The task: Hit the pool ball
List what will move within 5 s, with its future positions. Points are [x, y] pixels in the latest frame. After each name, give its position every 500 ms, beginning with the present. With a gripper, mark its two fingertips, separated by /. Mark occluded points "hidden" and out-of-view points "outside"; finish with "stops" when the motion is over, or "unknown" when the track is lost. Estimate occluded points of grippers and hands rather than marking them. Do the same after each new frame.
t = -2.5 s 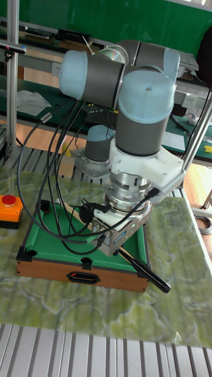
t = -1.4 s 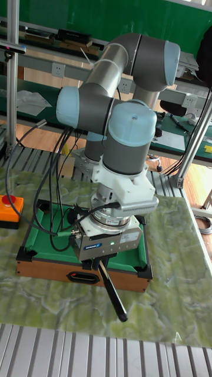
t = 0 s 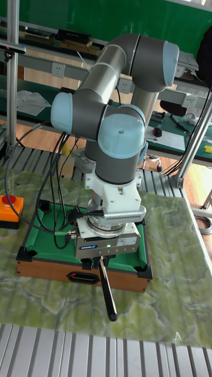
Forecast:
wooden pool cue with black handle: [101, 259] [104, 266] [106, 270] [108, 271] [109, 272] [110, 272] [110, 271] [109, 271] [106, 266] [102, 257] [97, 247]
robot gripper: [96, 267]/[106, 266] [99, 275]/[110, 274] [102, 280]/[113, 278] [104, 281]/[114, 279] [105, 282]/[116, 280] [106, 282]/[116, 280] [106, 281]/[116, 279] [105, 281]/[115, 279] [102, 277]/[113, 275] [98, 267]/[108, 265] [93, 257]/[103, 255]

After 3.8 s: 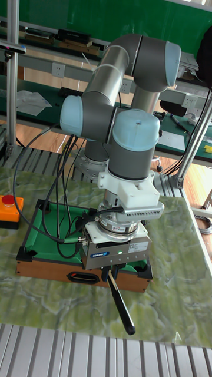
wooden pool cue with black handle: [108, 270] [103, 261] [99, 251] [96, 244] [99, 246] [94, 247] [90, 248] [94, 248] [98, 248] [95, 248] [94, 248]
robot gripper: [104, 281]/[115, 279] [100, 271]/[110, 269] [95, 261]/[105, 259] [92, 254]/[101, 252] [95, 255]/[104, 253] [92, 256]/[101, 254] [88, 256]/[97, 254] [91, 256]/[100, 253] [95, 255]/[104, 253] [92, 256]/[101, 254] [88, 256]/[101, 253]

